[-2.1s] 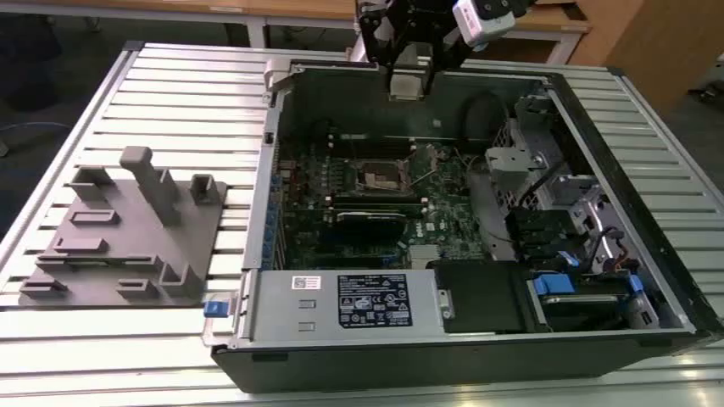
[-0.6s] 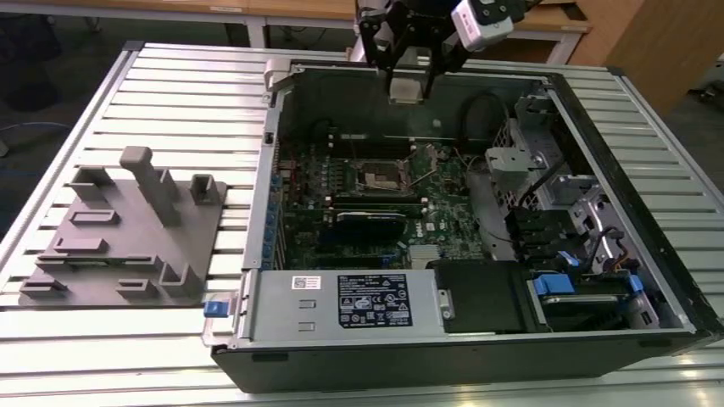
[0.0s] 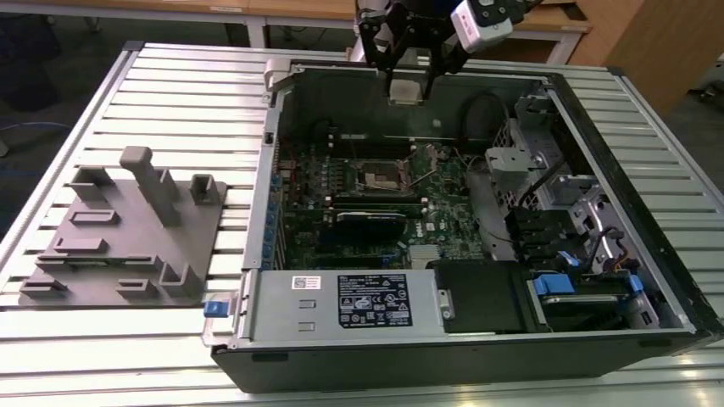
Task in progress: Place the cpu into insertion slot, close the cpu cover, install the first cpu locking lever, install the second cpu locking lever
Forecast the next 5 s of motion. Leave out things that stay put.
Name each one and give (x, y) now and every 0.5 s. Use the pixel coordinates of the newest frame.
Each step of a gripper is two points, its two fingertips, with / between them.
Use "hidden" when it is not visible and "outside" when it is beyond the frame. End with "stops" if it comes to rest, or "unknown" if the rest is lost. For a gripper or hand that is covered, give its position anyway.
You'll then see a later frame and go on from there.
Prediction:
silver CPU chip: (404, 93) (404, 93) (404, 93) (404, 94) (403, 97) (403, 100) (402, 103) (402, 105) (402, 108) (402, 110) (402, 114)
gripper: (421, 99)/(387, 97) (420, 100)/(387, 98) (420, 100)/(387, 98) (420, 100)/(387, 98) (420, 103)/(386, 101) (419, 106)/(386, 104) (418, 110)/(385, 108) (418, 112)/(385, 110) (418, 114)/(385, 112) (418, 117)/(385, 115) (417, 121)/(385, 119)

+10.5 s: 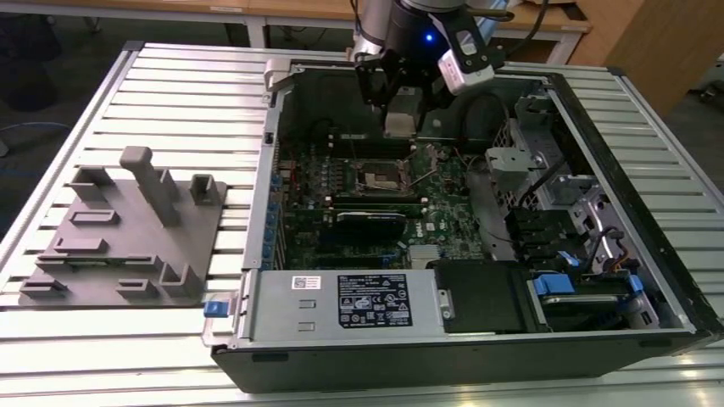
silver CPU chip: (399, 125) (399, 127) (399, 128) (398, 130) (398, 131) (398, 134) (397, 138) (396, 141) (395, 144) (393, 147) (389, 149)
gripper: (415, 132)/(384, 130) (414, 134)/(383, 132) (414, 134)/(383, 132) (414, 134)/(383, 132) (414, 136)/(383, 135) (413, 140)/(382, 139) (412, 144)/(382, 142) (411, 148)/(381, 147) (410, 150)/(380, 149) (408, 154)/(378, 153) (403, 155)/(374, 154)

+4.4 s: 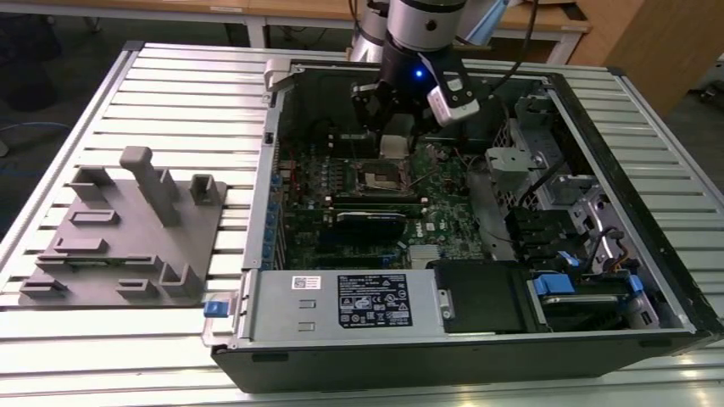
silver CPU chip: (394, 147) (390, 149) (385, 151) (381, 154) stops
gripper: (408, 153)/(379, 152) (404, 155)/(375, 154) (399, 157)/(370, 156) (396, 160)/(367, 159) stops

